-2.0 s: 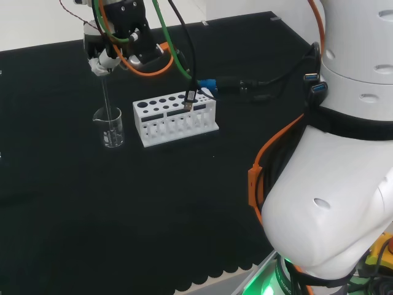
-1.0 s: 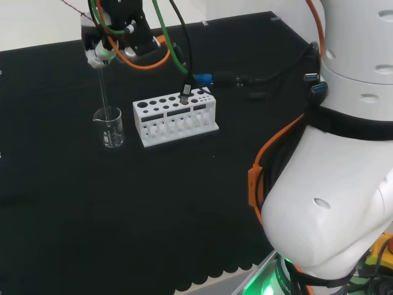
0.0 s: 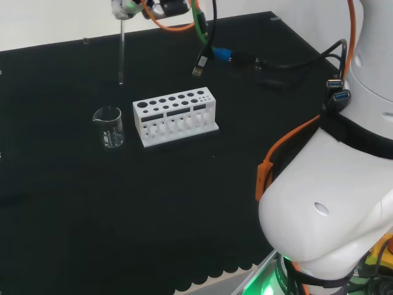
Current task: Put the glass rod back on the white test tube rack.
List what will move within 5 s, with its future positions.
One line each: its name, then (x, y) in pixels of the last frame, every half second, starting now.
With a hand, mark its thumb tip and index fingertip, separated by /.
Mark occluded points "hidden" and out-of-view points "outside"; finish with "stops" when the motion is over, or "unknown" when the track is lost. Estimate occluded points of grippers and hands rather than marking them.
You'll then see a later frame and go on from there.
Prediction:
clear glass rod: (122, 44) (149, 37) (169, 35) (186, 37) (195, 41) (199, 46) (199, 51) (199, 53) (195, 59) stops
robot hand: (122, 15)/(117, 8) (150, 8)/(146, 2) (171, 7)/(167, 1) (188, 9)/(184, 3) (196, 13)/(192, 6) (199, 17)/(195, 10) (199, 23)/(196, 16) (199, 26)/(195, 19) (194, 33)/(190, 26) (191, 36)/(187, 28) (192, 37)/(187, 29)

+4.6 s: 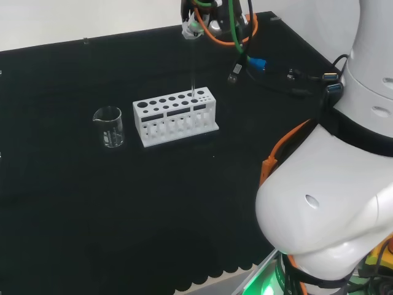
clear glass rod: (193, 60) (194, 62) (196, 64) (196, 70) (195, 79) (191, 87) stops
robot hand: (190, 36)/(186, 28) (192, 37)/(188, 30) (194, 39)/(190, 31) (195, 45)/(191, 37) (194, 53)/(190, 46) (186, 59)/(182, 53) (186, 59)/(182, 52) (191, 58)/(187, 52) (194, 58)/(190, 51) (194, 59)/(189, 49) (195, 58)/(188, 46)

